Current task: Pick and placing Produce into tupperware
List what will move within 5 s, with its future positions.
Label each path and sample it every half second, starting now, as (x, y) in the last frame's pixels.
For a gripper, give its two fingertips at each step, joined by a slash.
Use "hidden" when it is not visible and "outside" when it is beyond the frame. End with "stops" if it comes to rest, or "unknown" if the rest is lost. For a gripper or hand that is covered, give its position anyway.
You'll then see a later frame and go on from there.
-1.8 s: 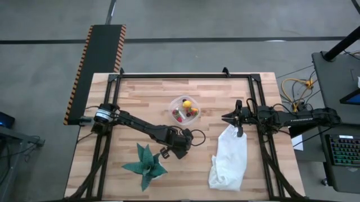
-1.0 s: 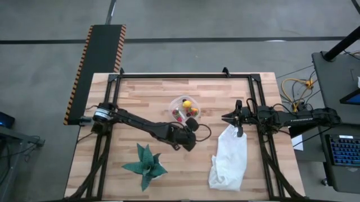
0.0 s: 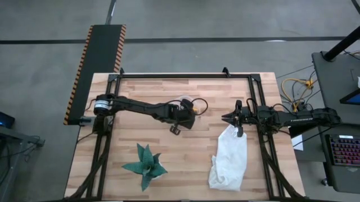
robot's left gripper: (188, 117)/(188, 117) (186, 118)/(186, 118) (187, 119)/(187, 119) (189, 119)/(188, 122) (191, 120)/(189, 124) (163, 134)/(160, 139) (149, 111)/(149, 116) (136, 107)/(136, 112) (140, 113)/(141, 117) (142, 120)/(142, 121) (142, 122)/(142, 122)

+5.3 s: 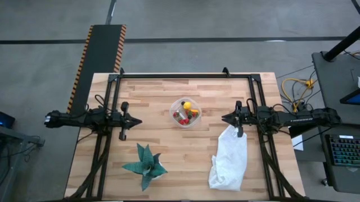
robot's right gripper: (221, 119)/(221, 117) (224, 117)/(224, 115) (229, 119)/(229, 117) (231, 119)/(231, 117) (228, 117)/(228, 115) (228, 120)/(228, 118) (227, 119)/(227, 119) stops

